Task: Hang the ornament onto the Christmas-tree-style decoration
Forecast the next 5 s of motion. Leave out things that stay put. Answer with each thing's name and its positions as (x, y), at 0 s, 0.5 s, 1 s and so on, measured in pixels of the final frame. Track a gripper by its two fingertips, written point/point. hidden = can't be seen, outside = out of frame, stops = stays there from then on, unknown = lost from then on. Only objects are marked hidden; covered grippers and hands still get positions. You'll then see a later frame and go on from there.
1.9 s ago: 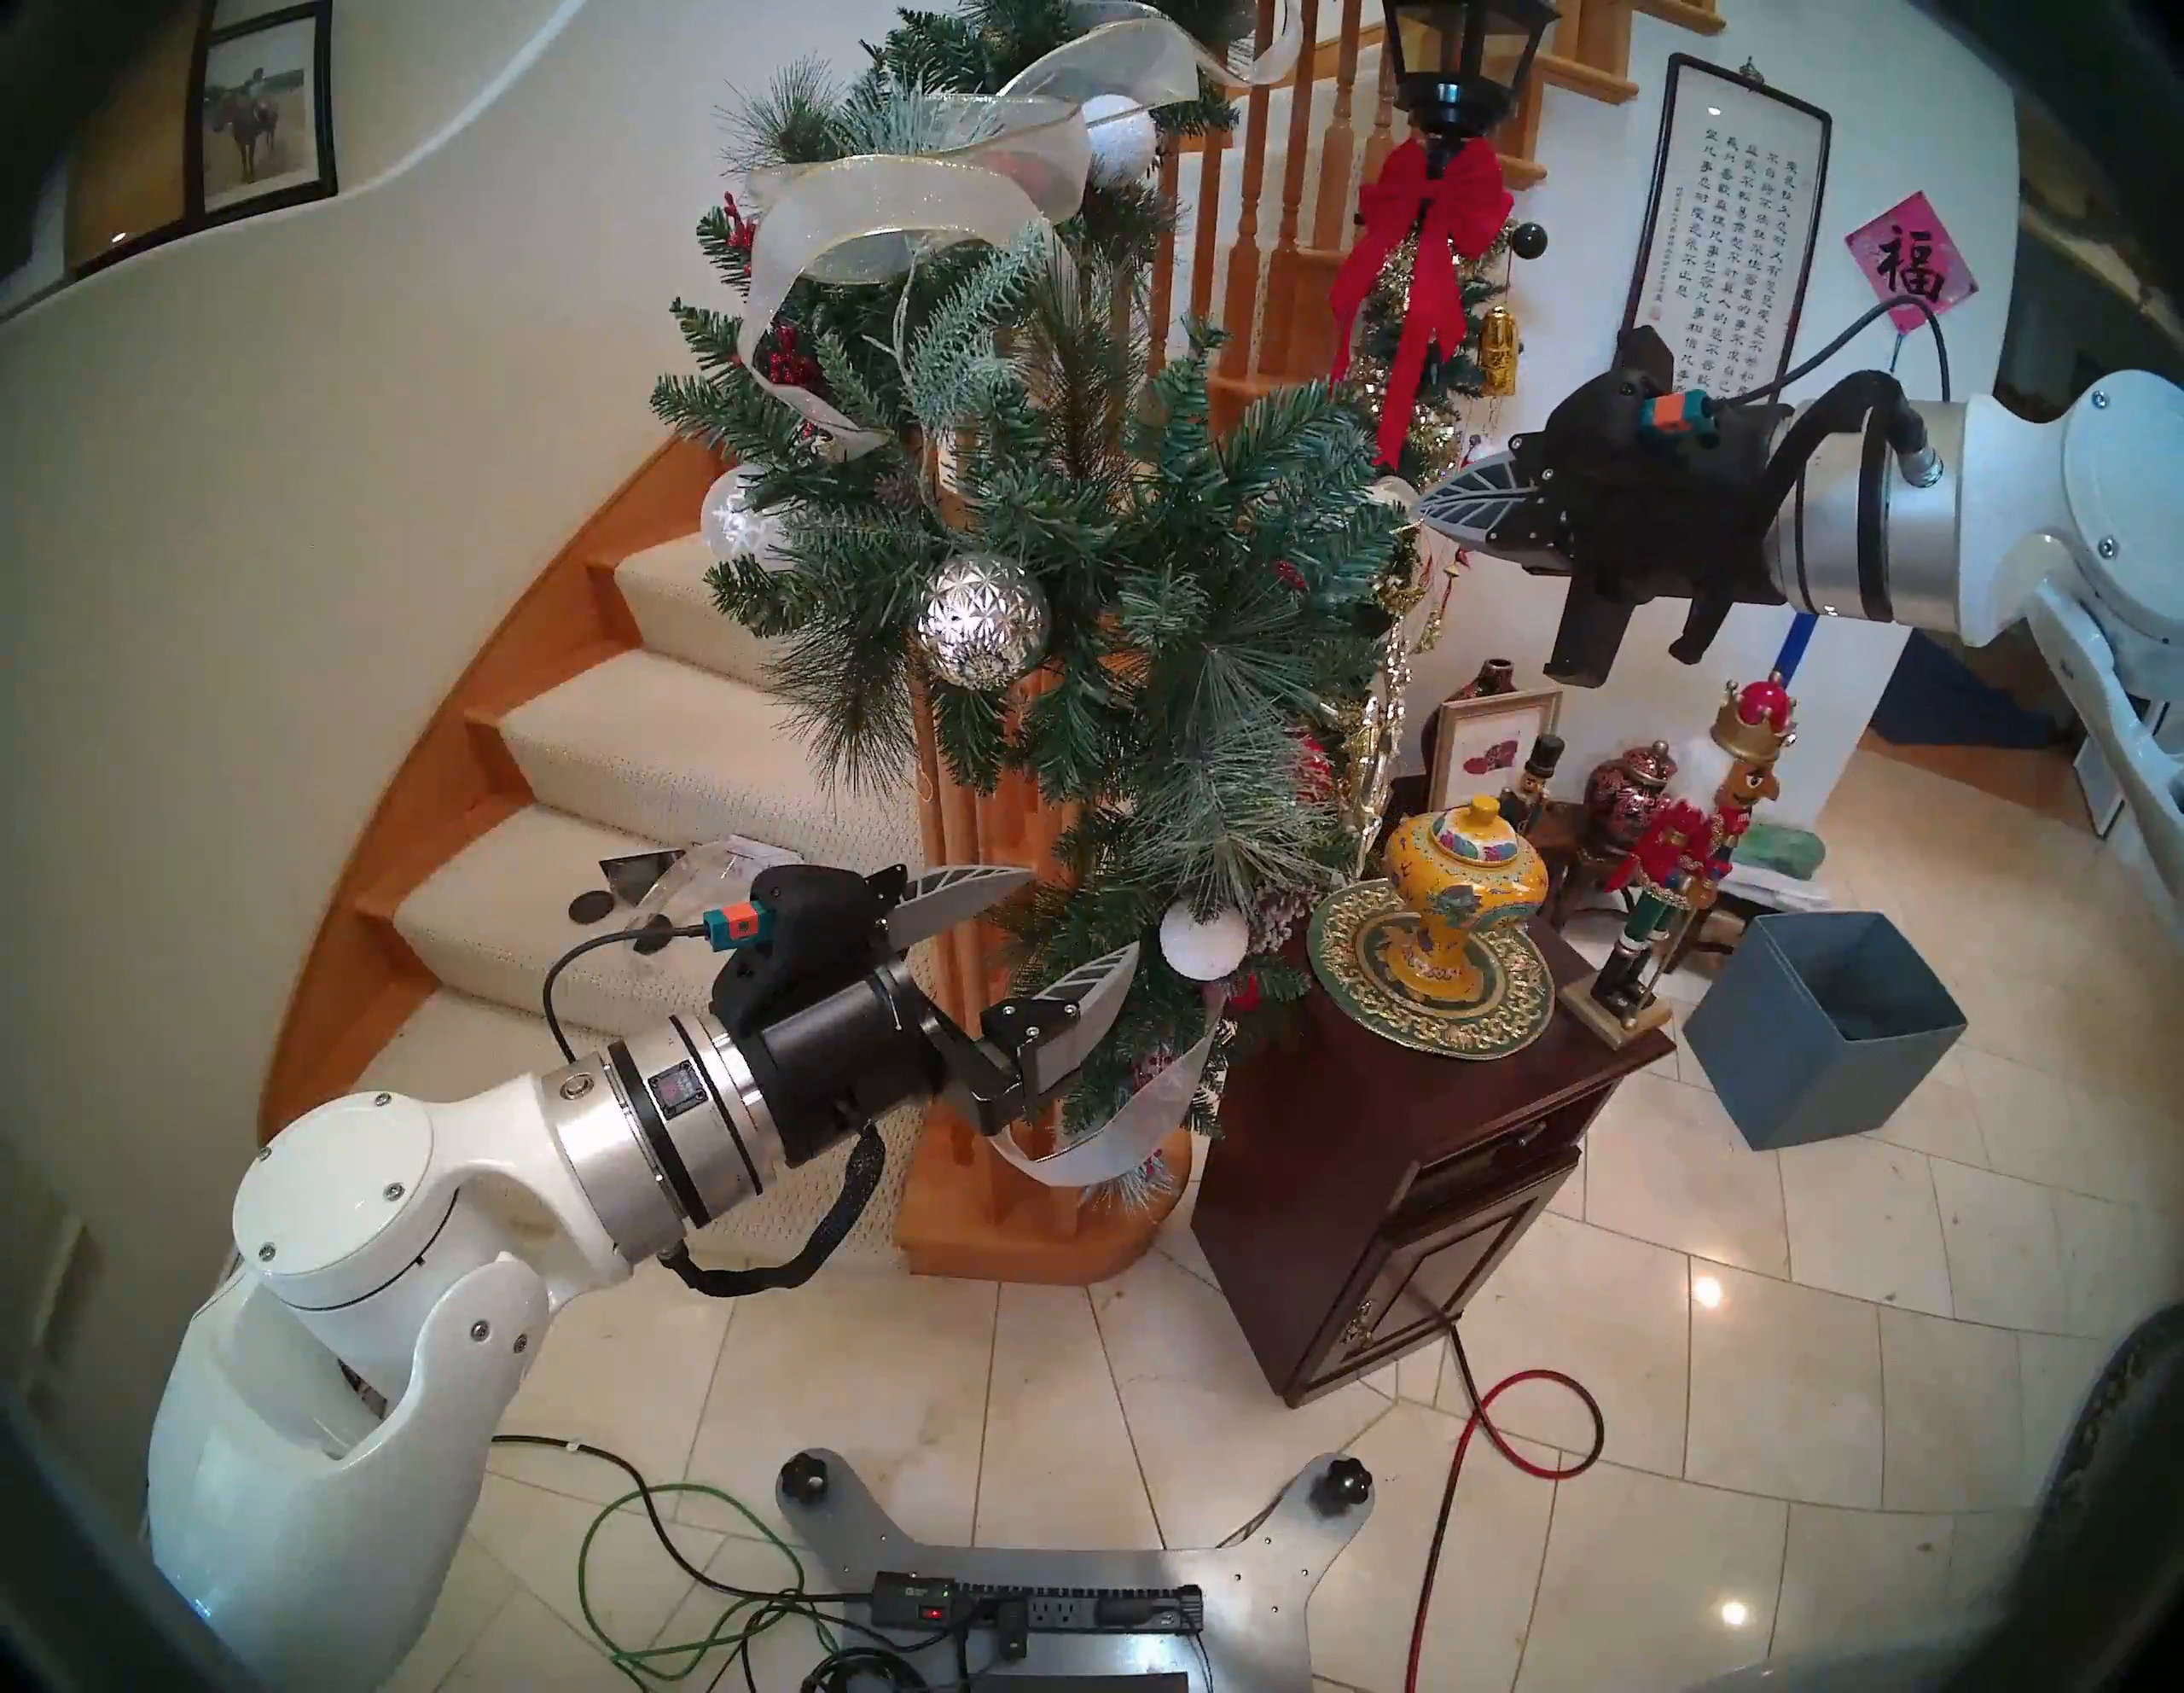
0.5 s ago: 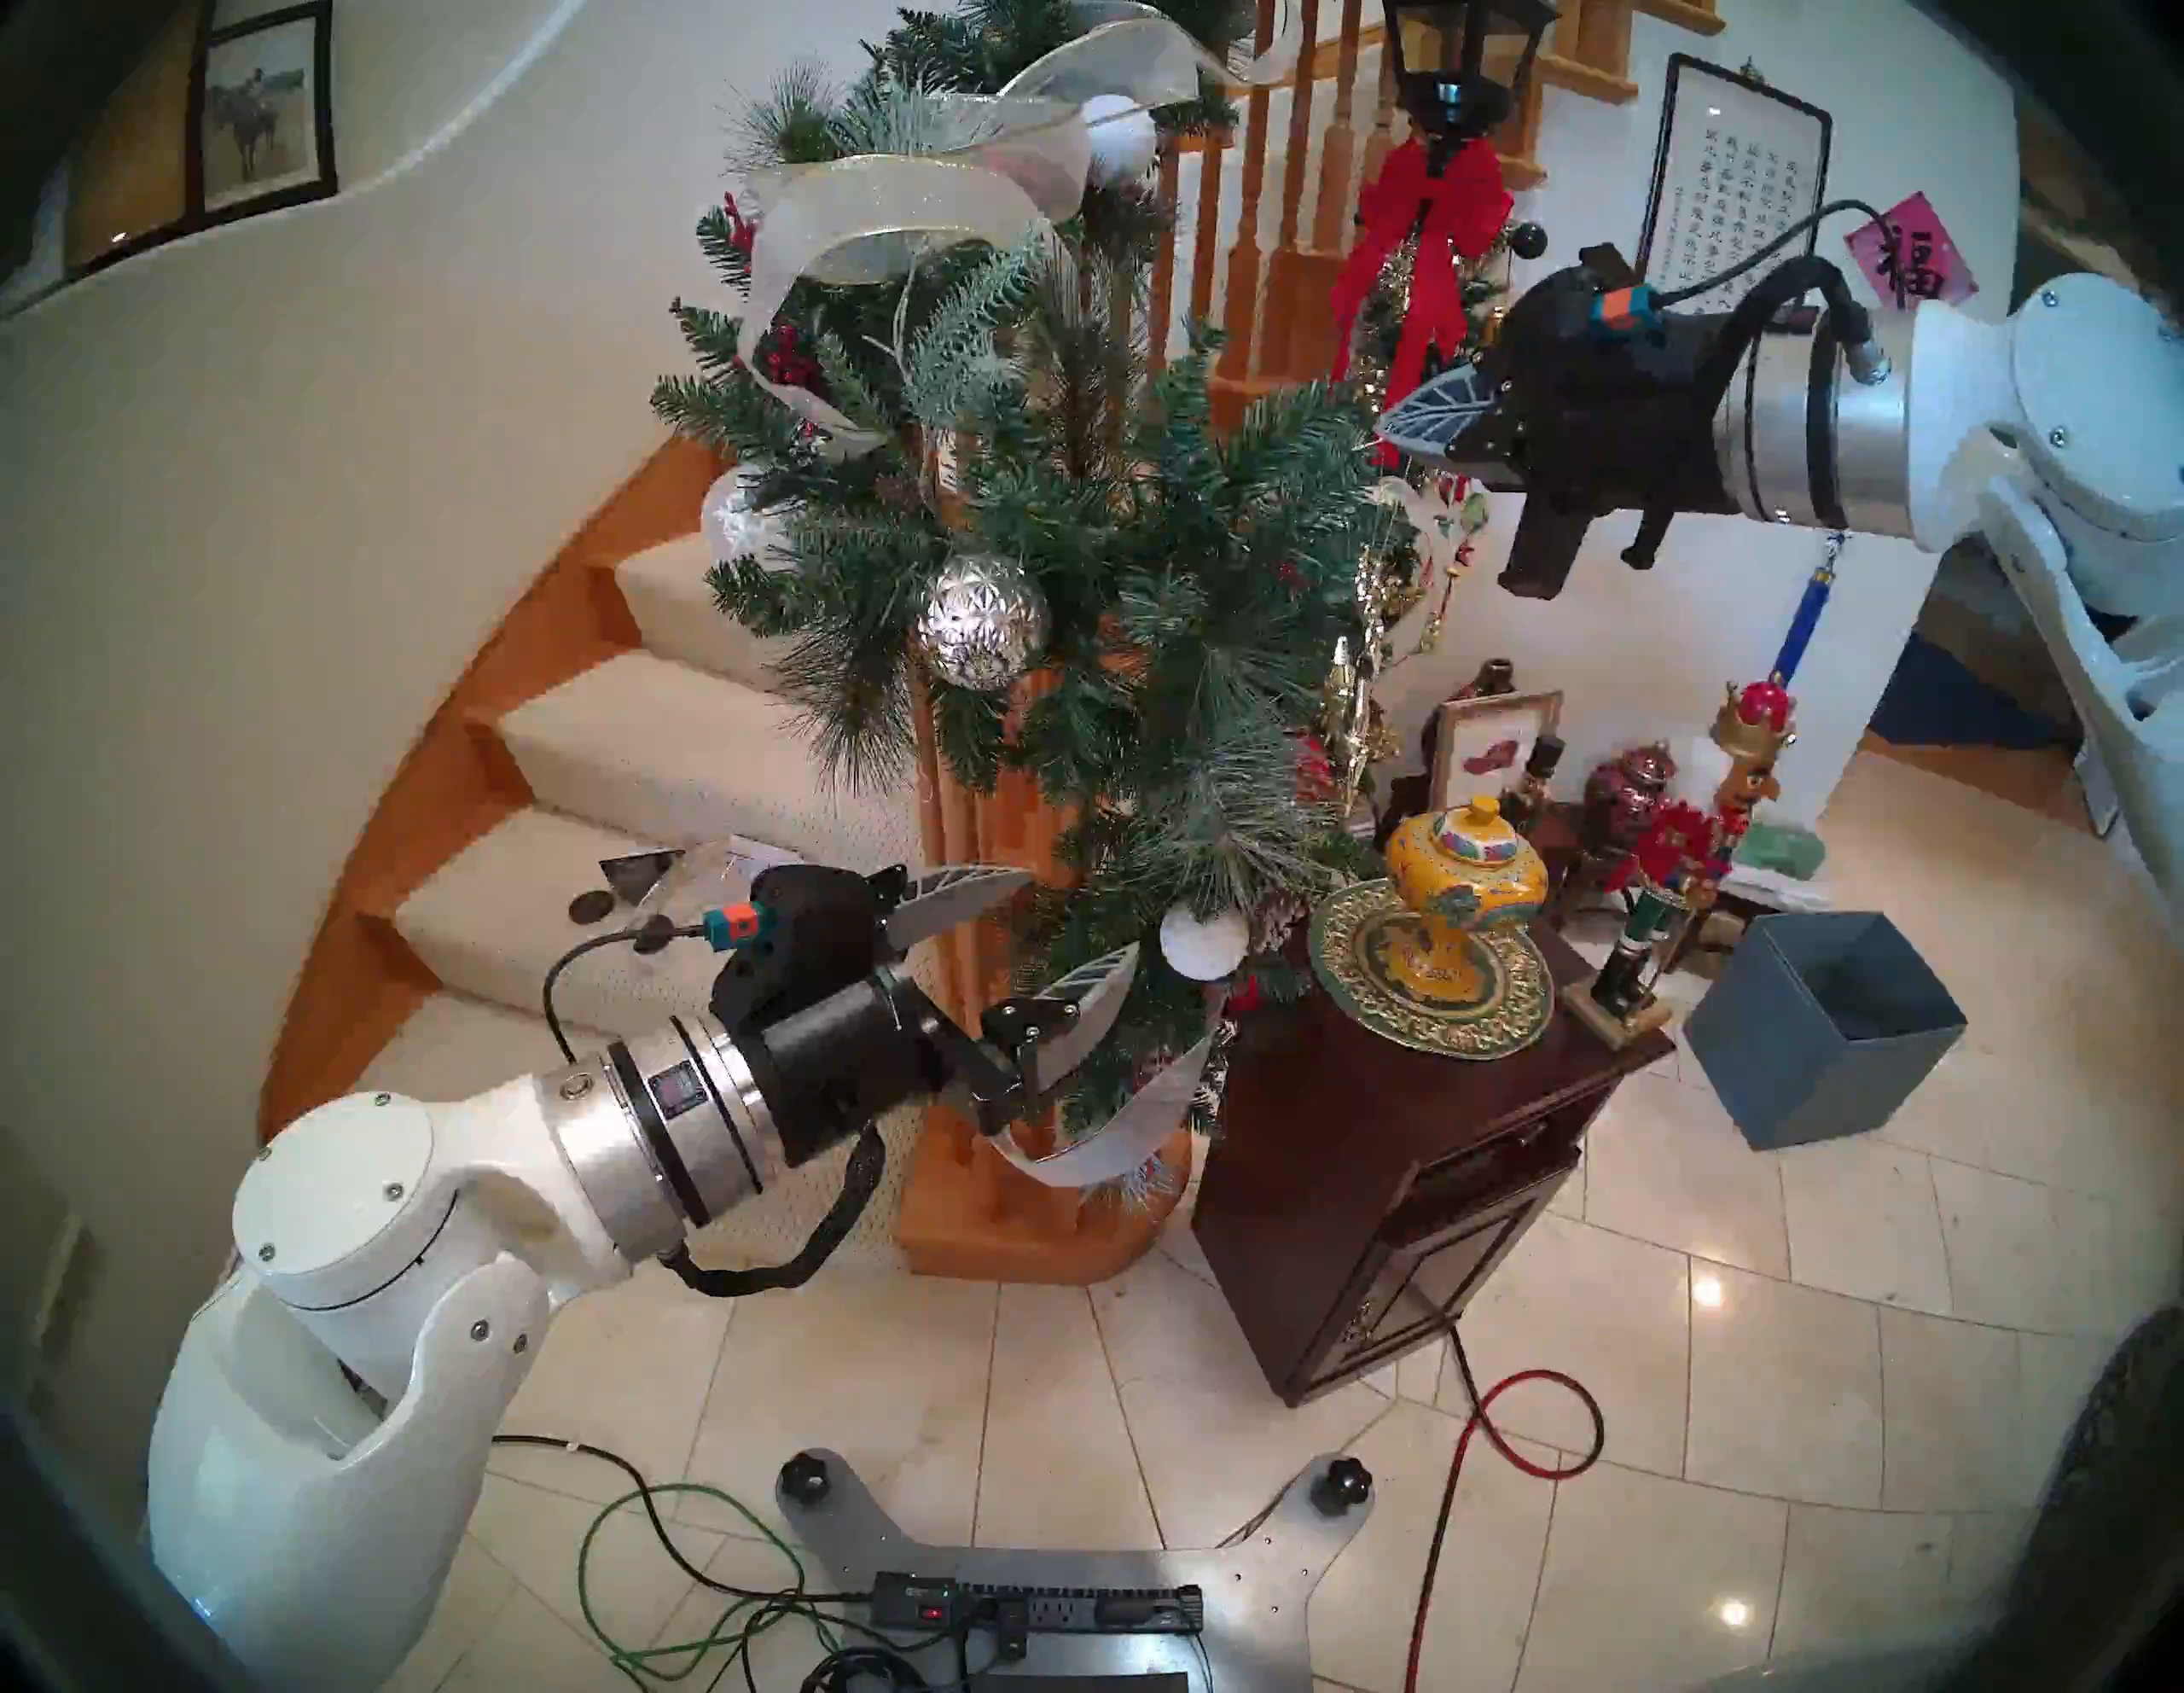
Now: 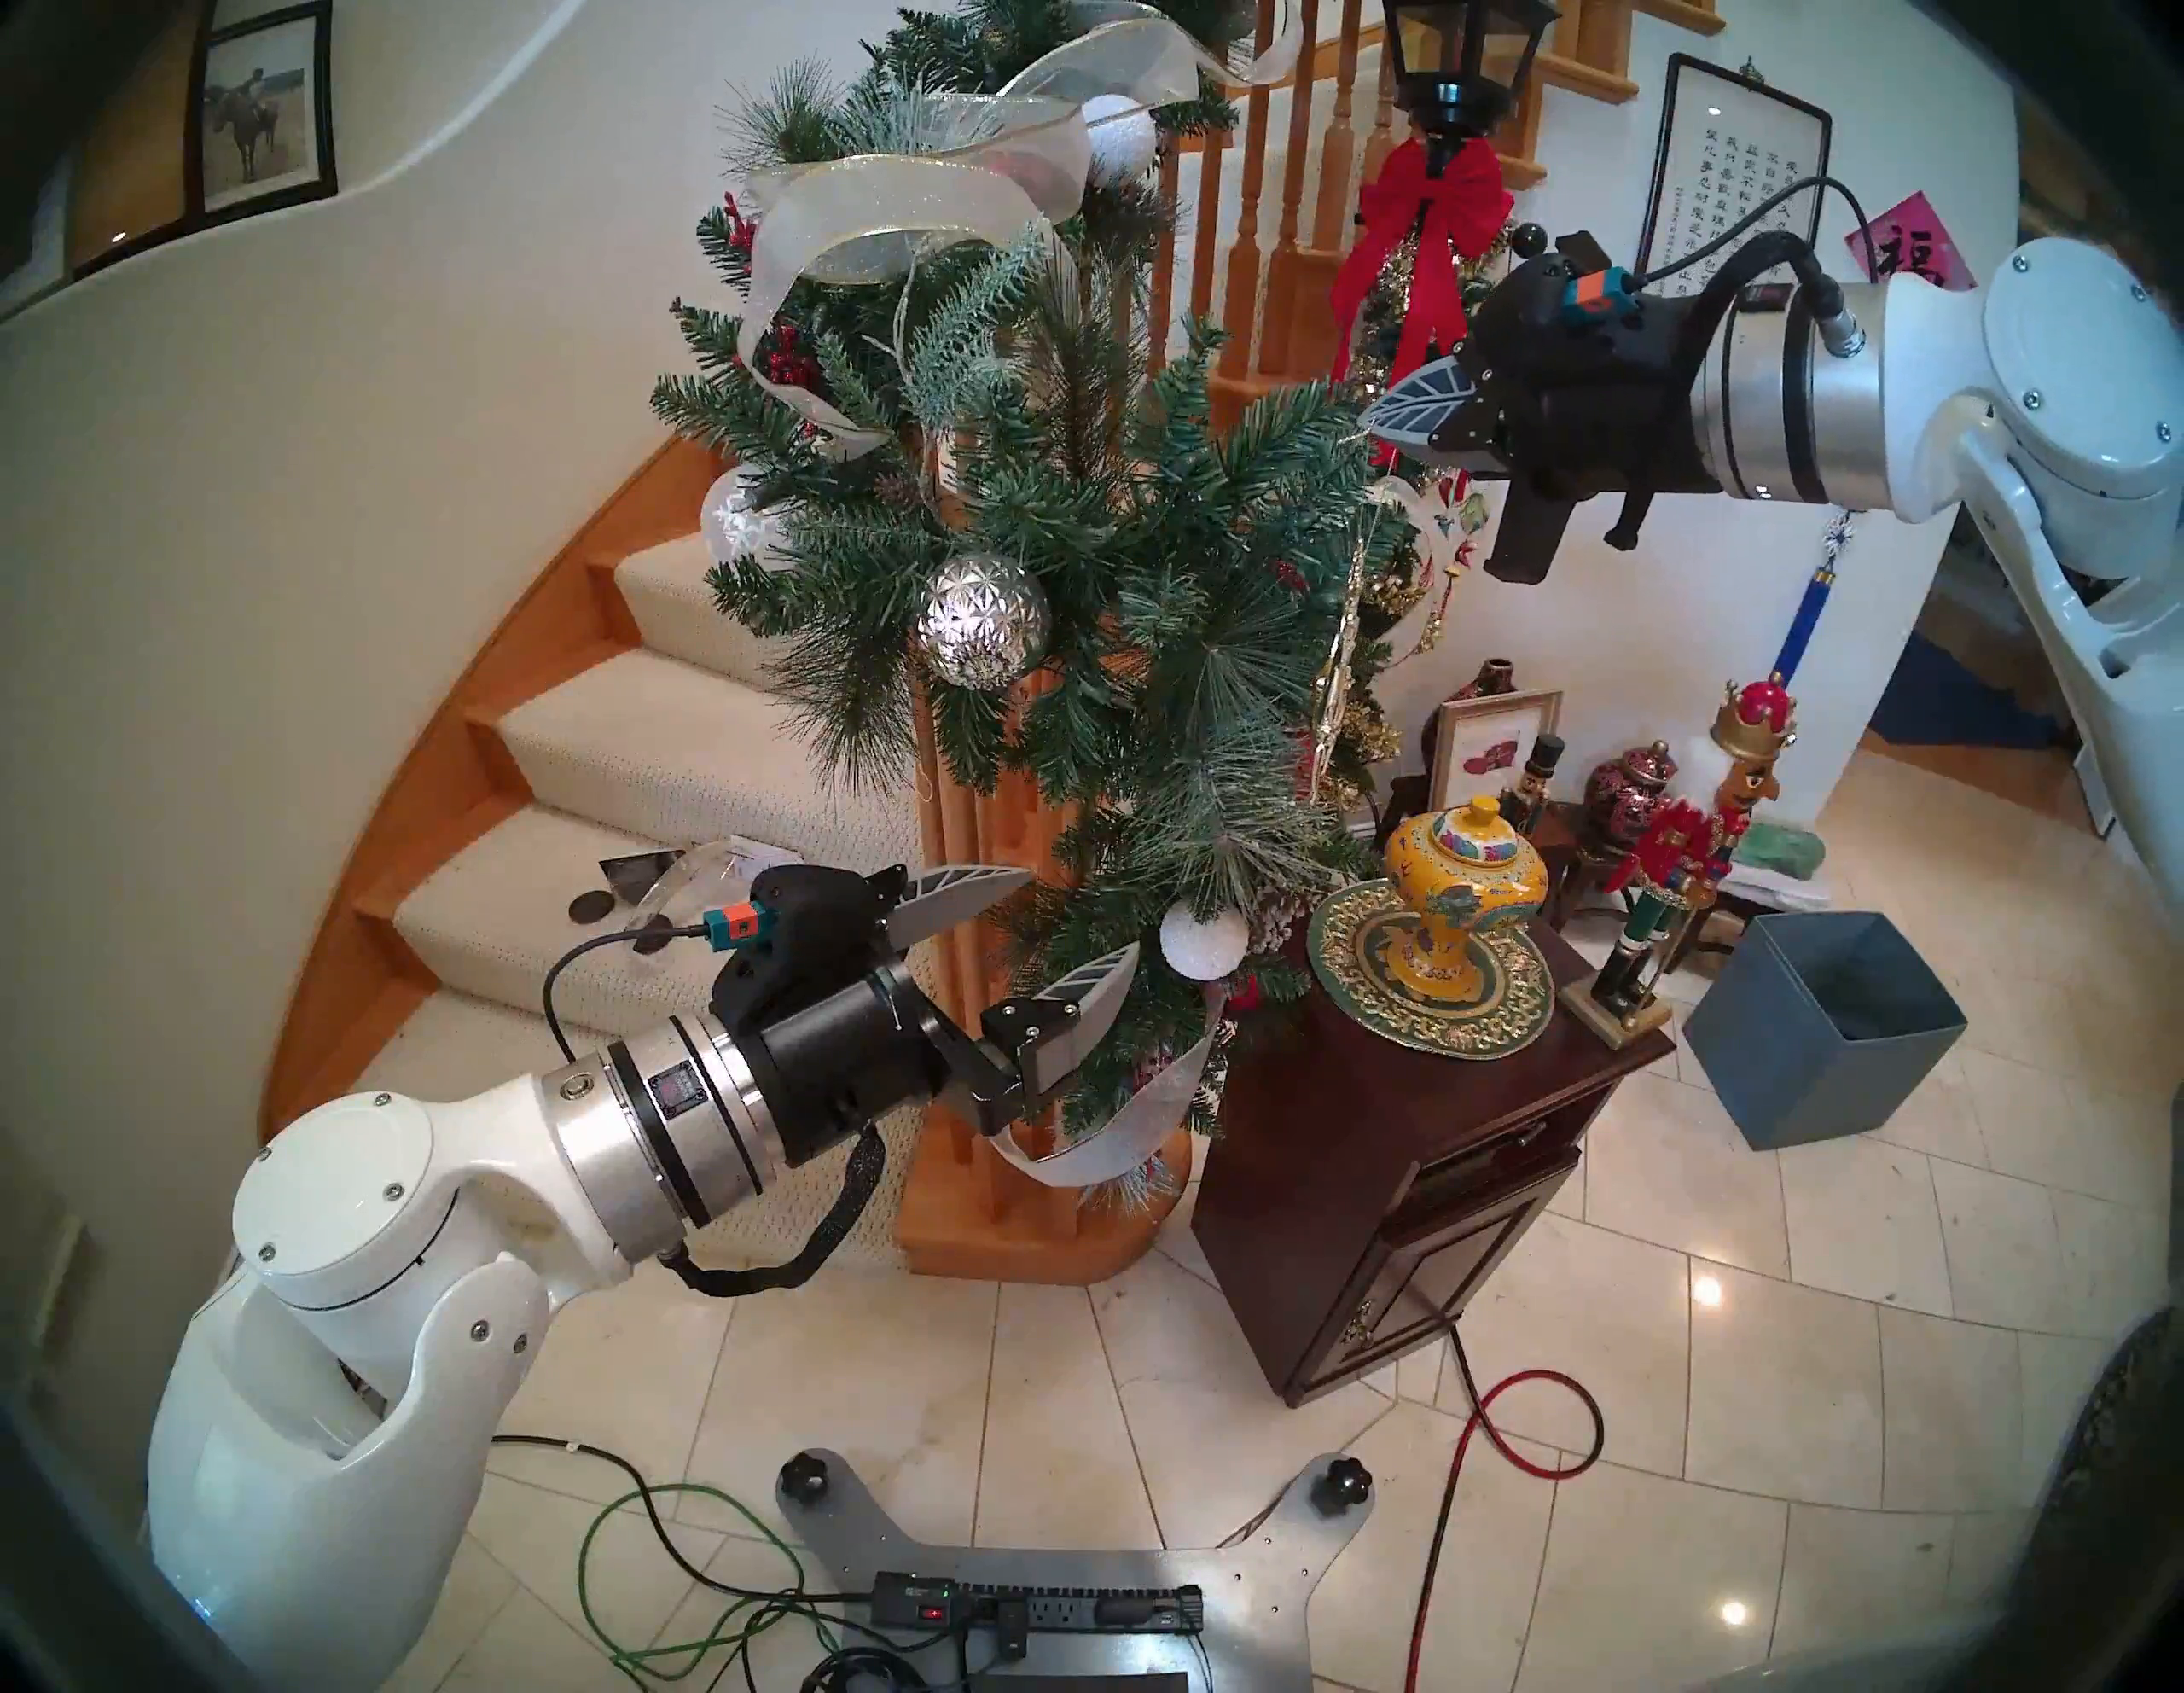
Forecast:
gold reindeer ornament: (1338, 676) (1353, 646) (1377, 630) (1403, 616) (1450, 601) (1498, 588) (1500, 626) (1468, 688) (1401, 740) (1335, 787) (1299, 817)
robot's right gripper: (1442, 417)/(1440, 421) (1459, 377)/(1458, 382) (1478, 361)/(1477, 365) (1522, 335)/(1521, 339) (1597, 284)/(1596, 289) (1644, 263)/(1644, 268) (1652, 293)/(1651, 298) (1651, 322)/(1651, 328) (1625, 363)/(1625, 370) (1541, 423)/(1541, 430) (1449, 462)/(1449, 469)

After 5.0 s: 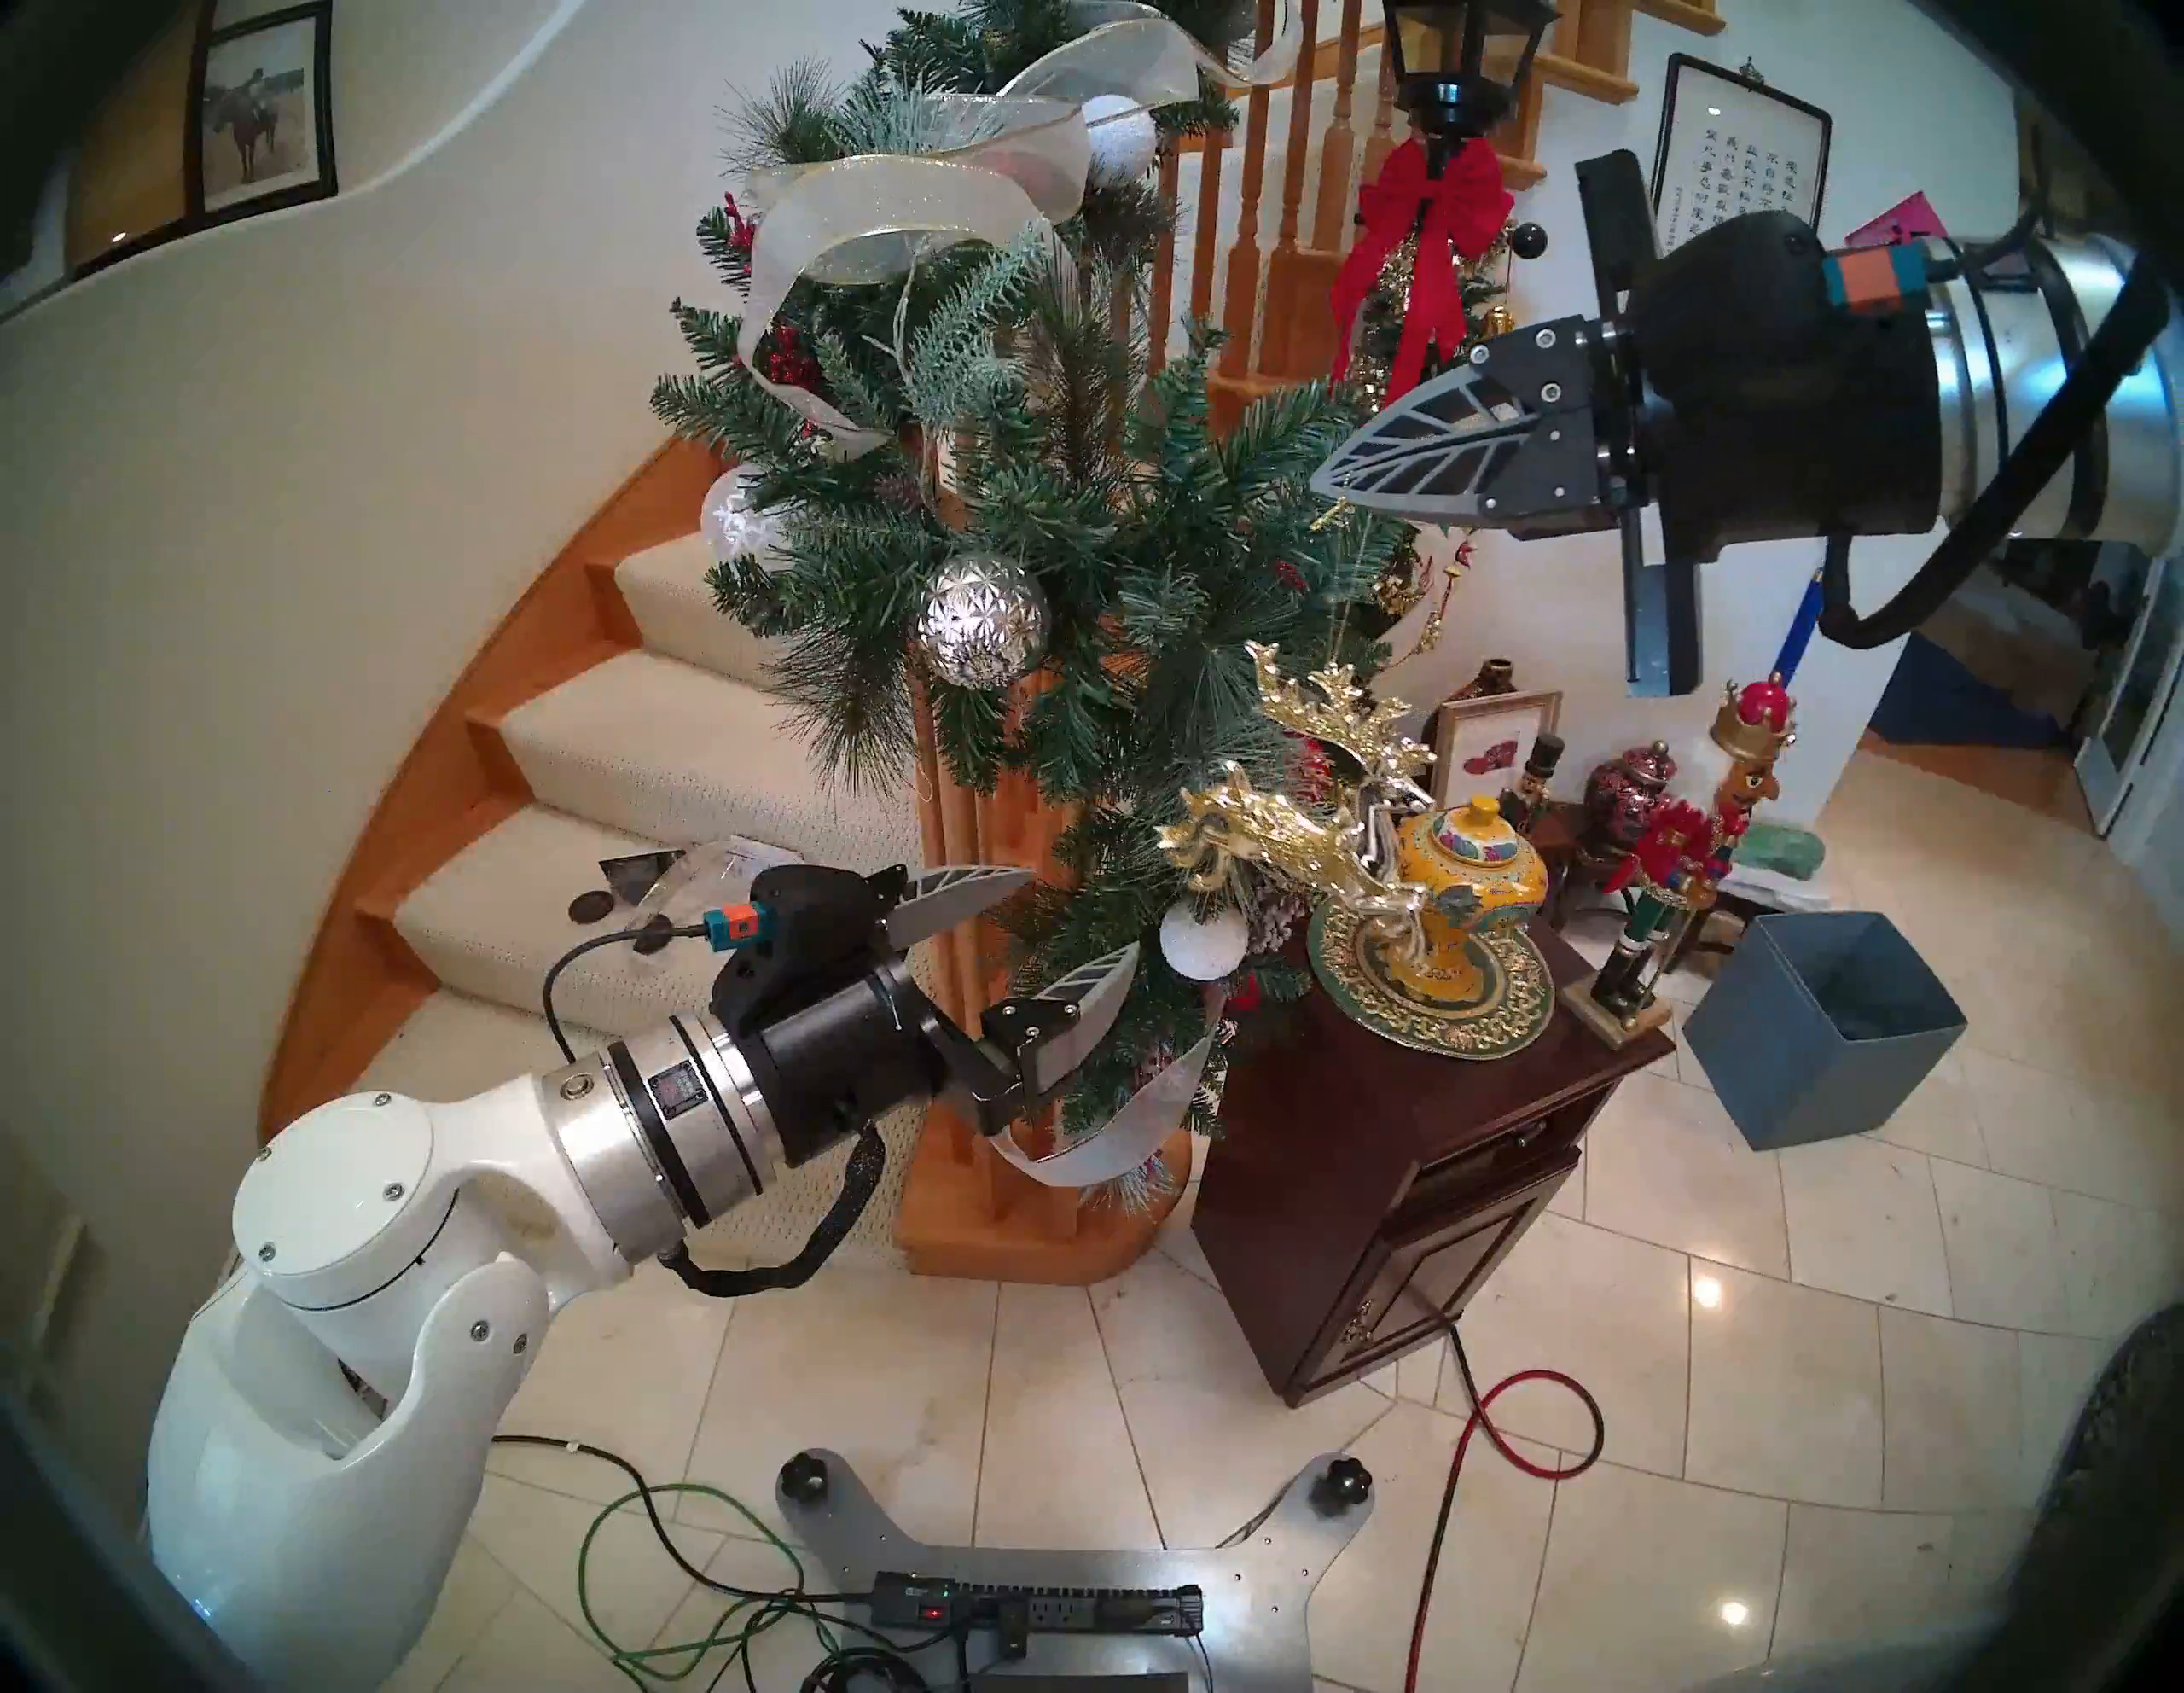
gold reindeer ornament: (1300, 819) (1276, 792) (1274, 760) (1286, 725) (1293, 706) (1299, 710) (1310, 710) (1318, 700) (1324, 679) (1327, 670) (1336, 664)
robot's right gripper: (1454, 463)/(1455, 469) (1393, 454)/(1394, 461) (1386, 432)/(1387, 438) (1412, 417)/(1412, 422) (1431, 408)/(1431, 413) (1430, 411)/(1430, 416) (1424, 414)/(1423, 419) (1420, 422)/(1420, 426) (1434, 387)/(1433, 391) (1433, 379)/(1433, 383) (1447, 374)/(1446, 378)

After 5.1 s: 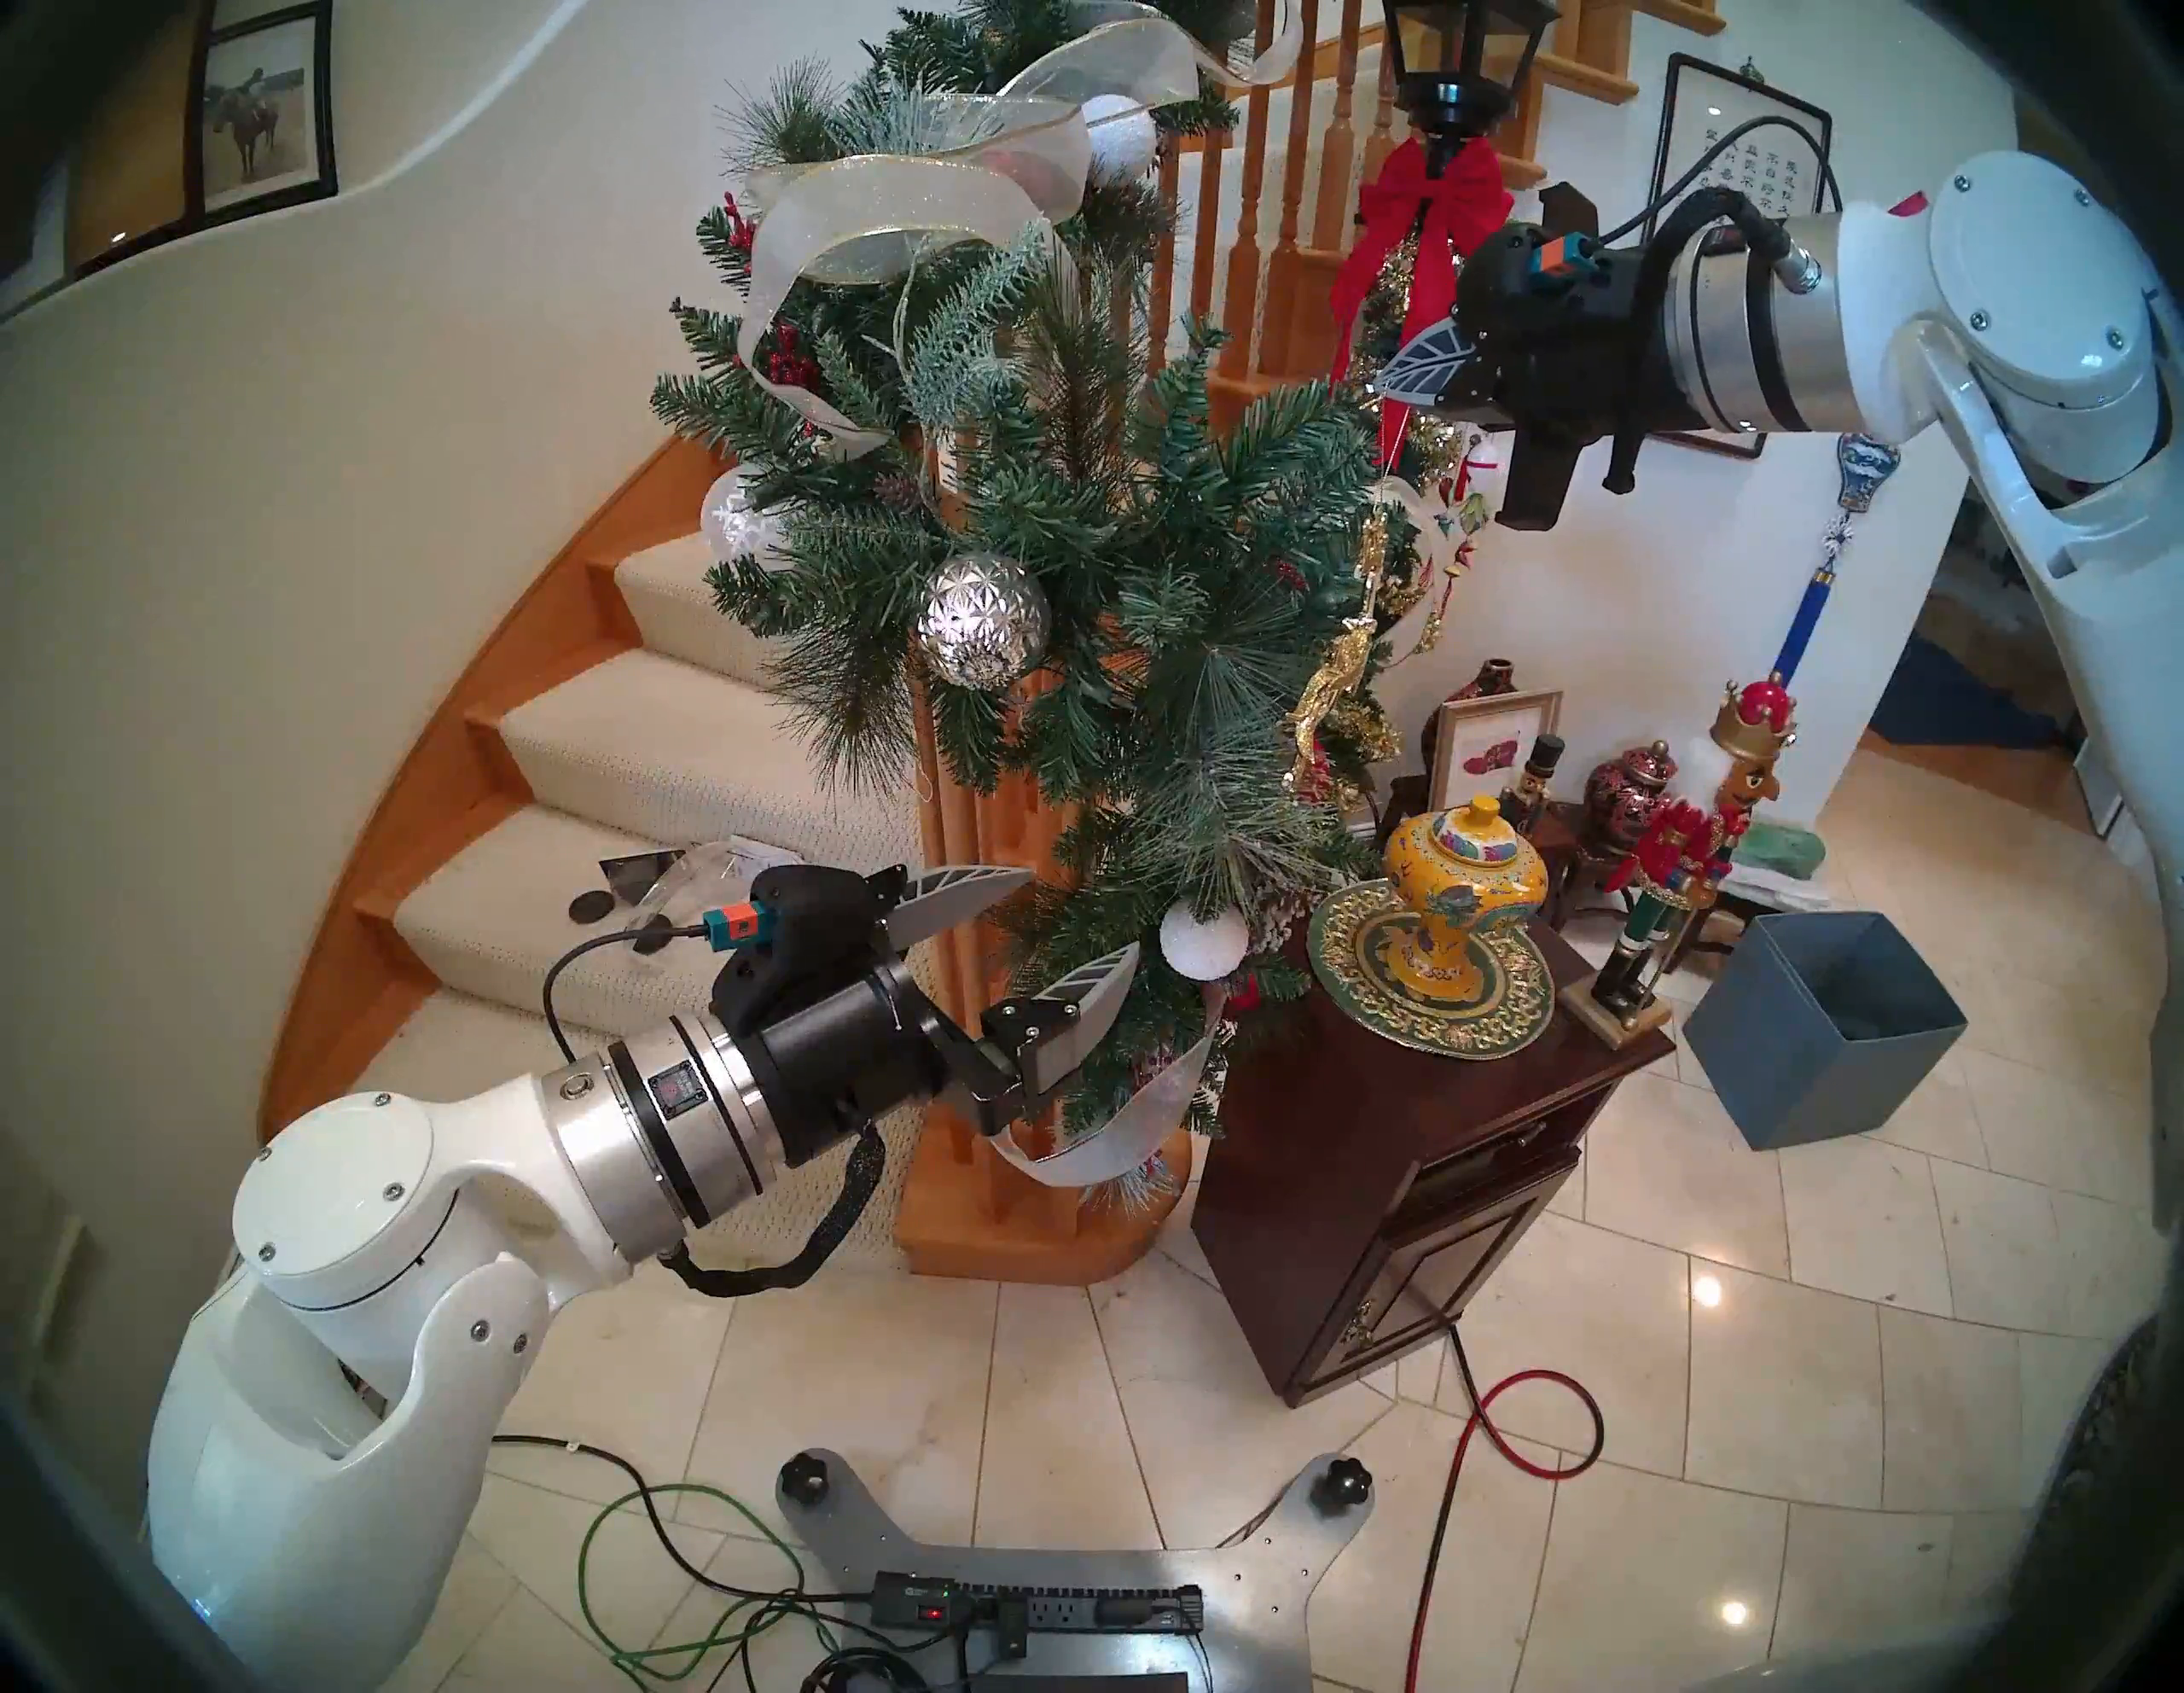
robot's right gripper: (1452, 372)/(1451, 376) (1458, 369)/(1457, 373) (1432, 380)/(1431, 384) (1422, 377)/(1421, 381) (1434, 387)/(1433, 391) (1421, 394)/(1421, 398) (1406, 392)/(1406, 396) (1386, 403)/(1385, 408) (1387, 406)/(1387, 411) (1393, 417)/(1393, 422) (1403, 397)/(1402, 400)

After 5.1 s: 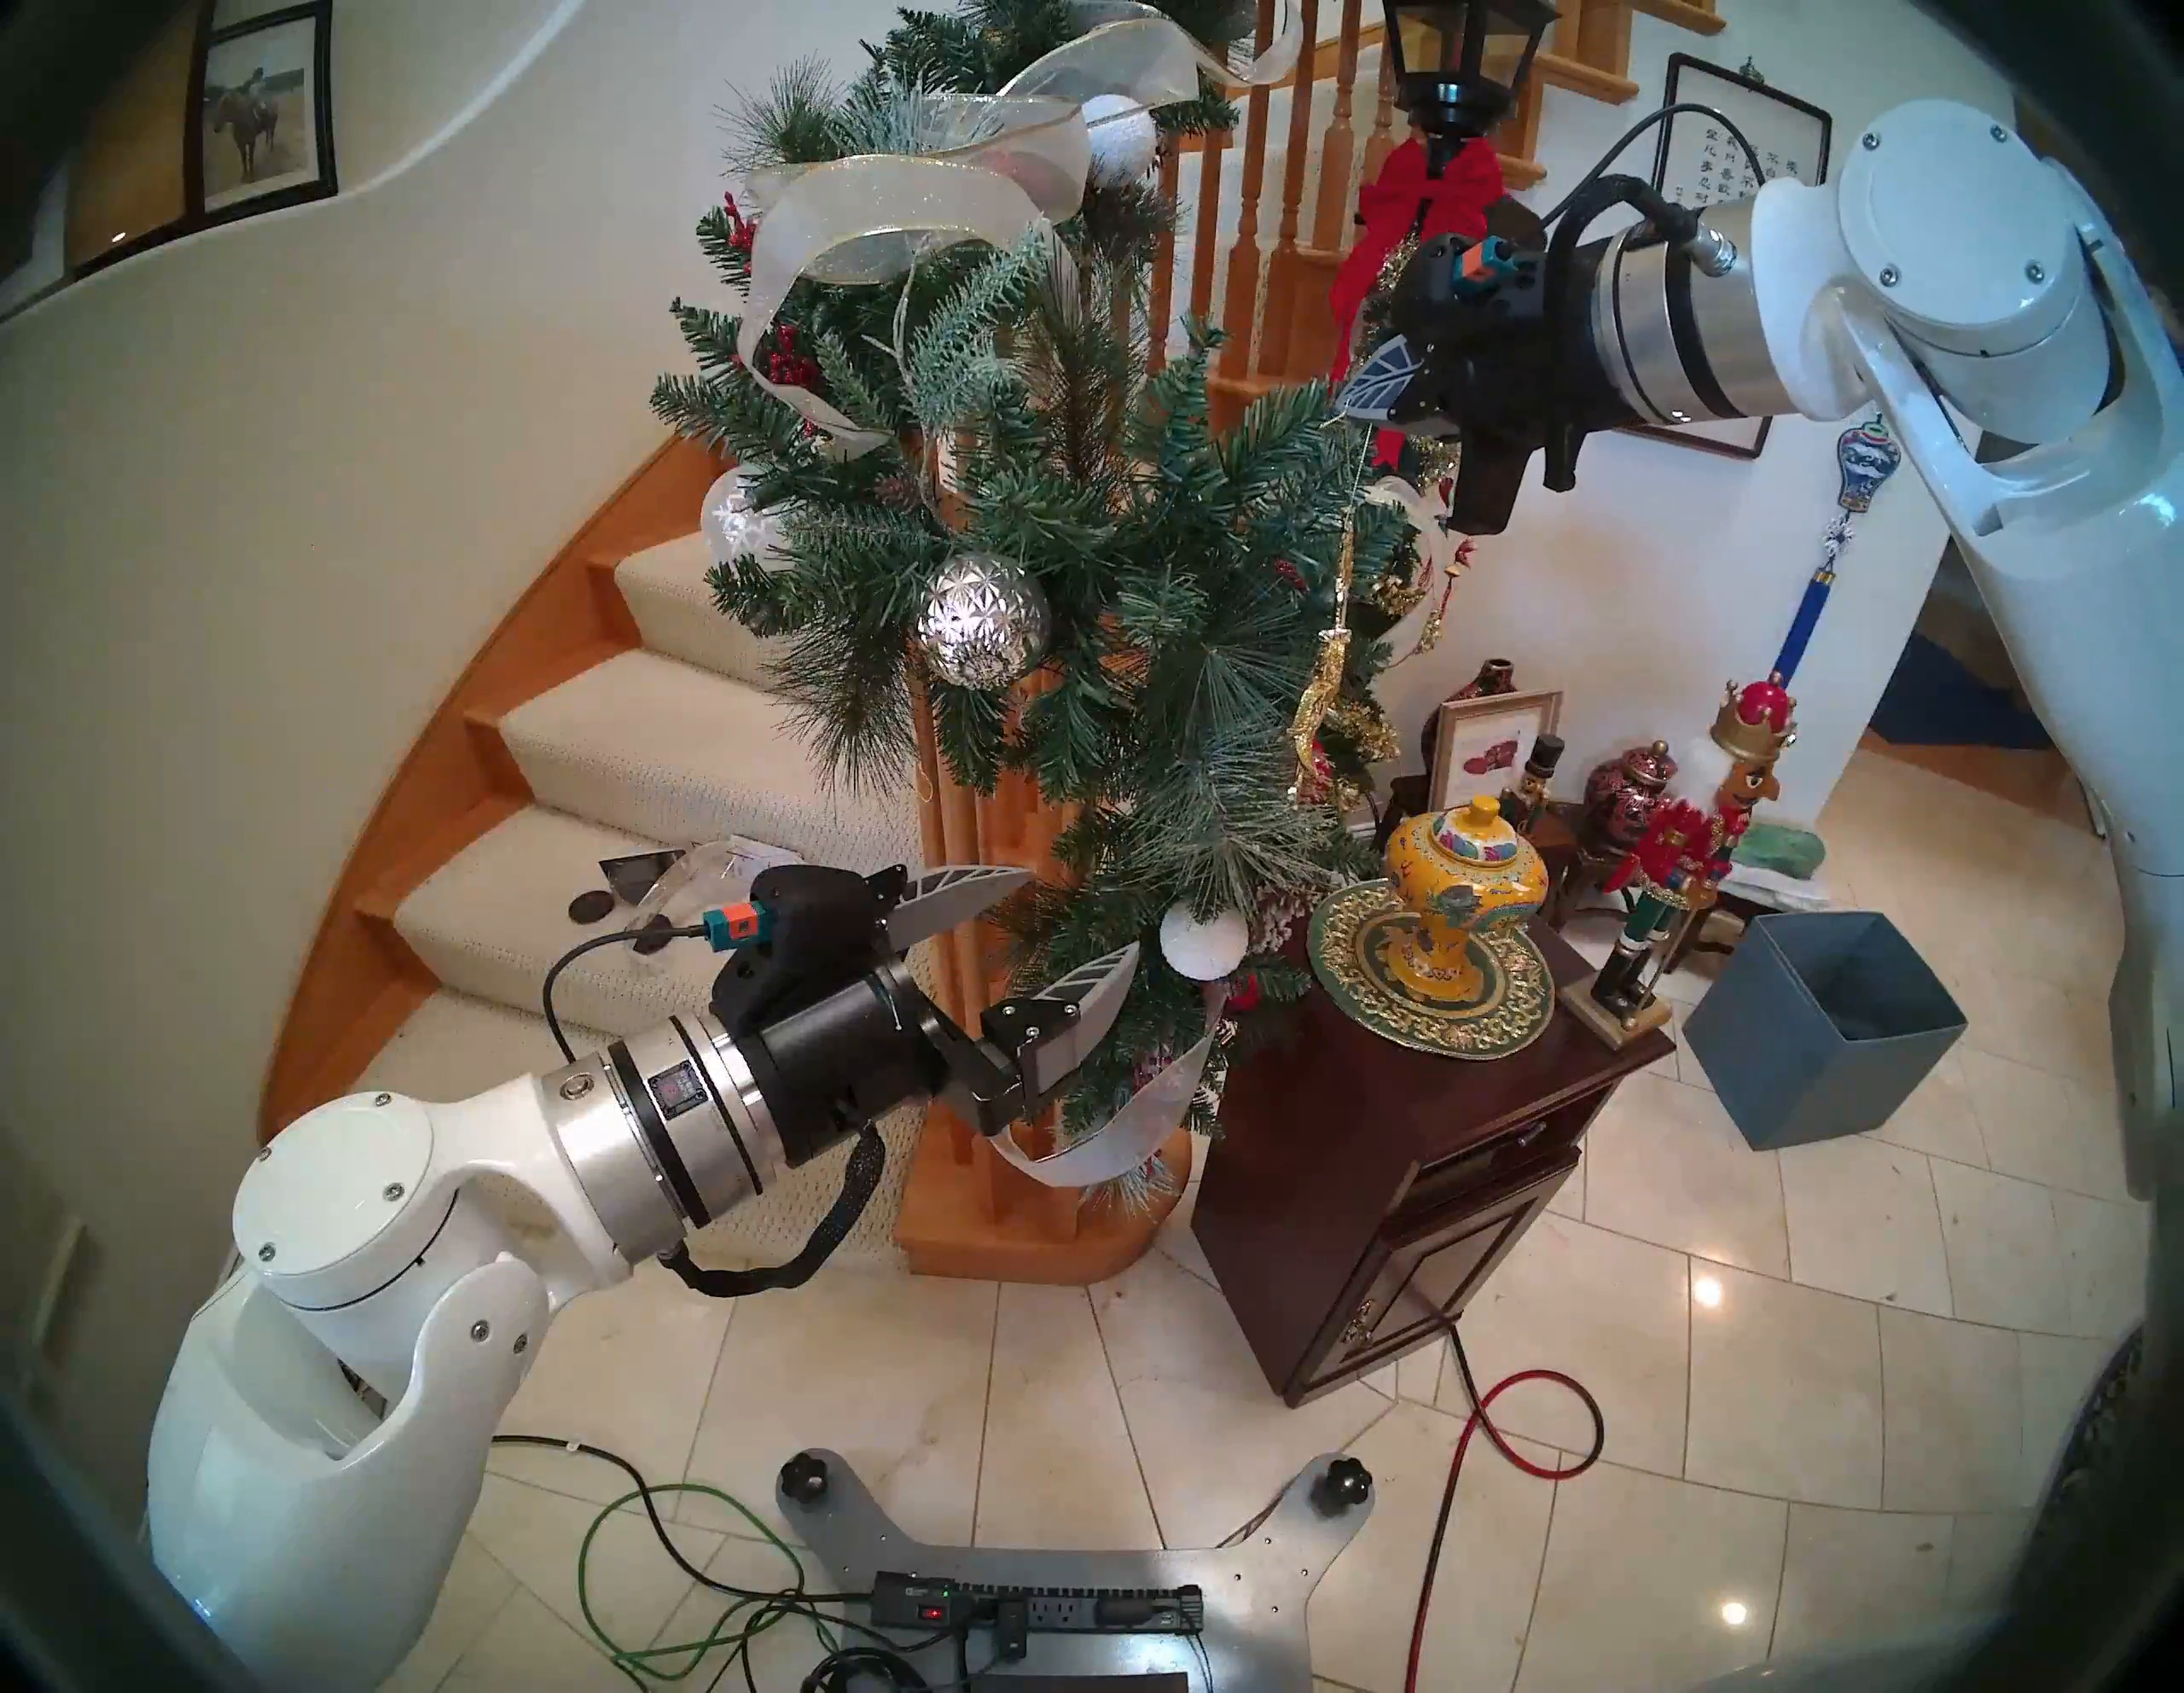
gold reindeer ornament: (1321, 679) (1321, 681) (1320, 684) (1318, 689) (1315, 692) (1317, 693) (1323, 690) (1331, 686) (1341, 683) (1360, 684) (1388, 676)
robot's right gripper: (1407, 389)/(1406, 393) (1412, 383)/(1411, 387) (1404, 405)/(1403, 409) (1386, 413)/(1386, 417) (1361, 429)/(1360, 433) (1358, 426)/(1357, 430) (1351, 438)/(1350, 442) (1388, 424)/(1388, 427) (1410, 420)/(1410, 424) (1427, 438)/(1426, 442) (1446, 438)/(1445, 441)

